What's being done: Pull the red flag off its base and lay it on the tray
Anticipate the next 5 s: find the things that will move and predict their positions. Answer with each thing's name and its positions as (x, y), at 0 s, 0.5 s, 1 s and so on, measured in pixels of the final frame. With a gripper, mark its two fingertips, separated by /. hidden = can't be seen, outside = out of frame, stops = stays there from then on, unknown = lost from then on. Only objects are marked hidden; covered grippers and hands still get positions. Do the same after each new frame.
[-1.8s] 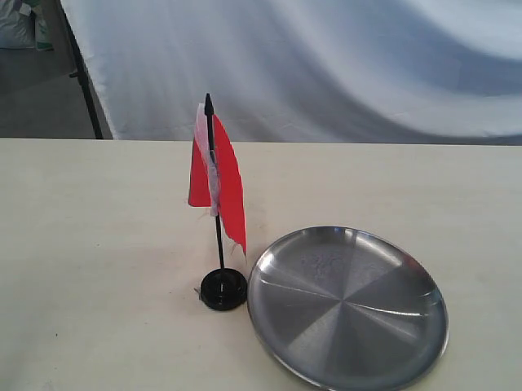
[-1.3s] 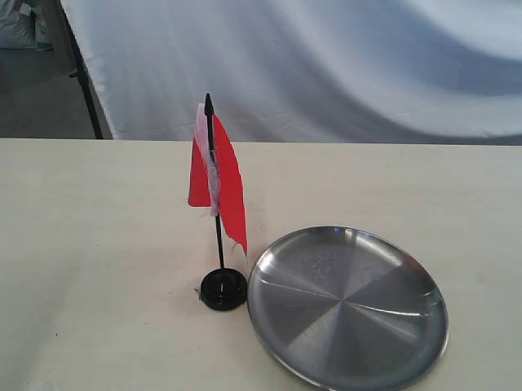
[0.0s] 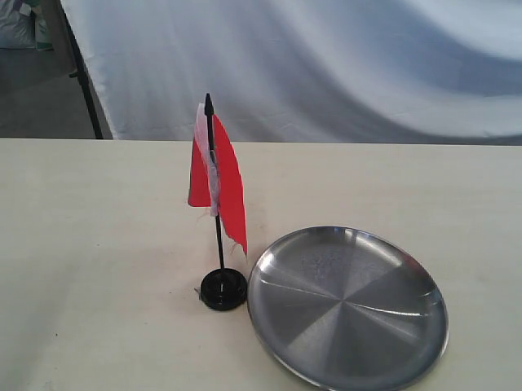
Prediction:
red flag on black stick: (217, 181) (217, 181) (217, 181) (217, 181) (217, 181) (217, 181) (217, 181) (220, 181) (226, 182) (232, 182) (259, 165)
robot's left gripper: outside outside outside (71, 122)/(71, 122) (108, 102)/(108, 102) (181, 177)/(196, 185) (178, 207)/(211, 224) (184, 232)/(215, 249) (219, 230)/(250, 248) (229, 239)/(231, 241) (230, 192)/(232, 193)

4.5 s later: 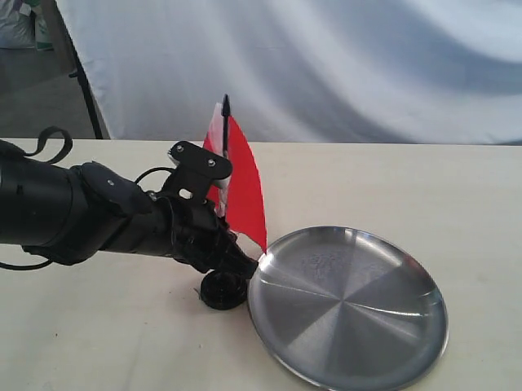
red flag on black stick: (232, 182) (259, 165) (285, 148) (318, 236) (325, 269) (323, 268) stops
robot's left gripper: (229, 239)/(231, 241) (230, 192)/(232, 193) (322, 221)/(325, 221) (378, 296)/(381, 296) (360, 306)/(409, 294) (362, 329)/(367, 330) (201, 234)/(201, 234) outside outside outside outside

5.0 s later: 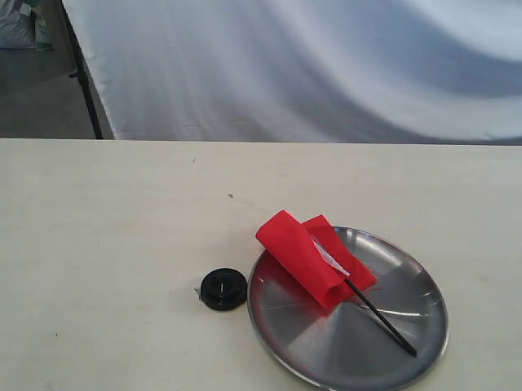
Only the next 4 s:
robot's left gripper: outside outside outside (20, 384)/(20, 384) outside outside stops

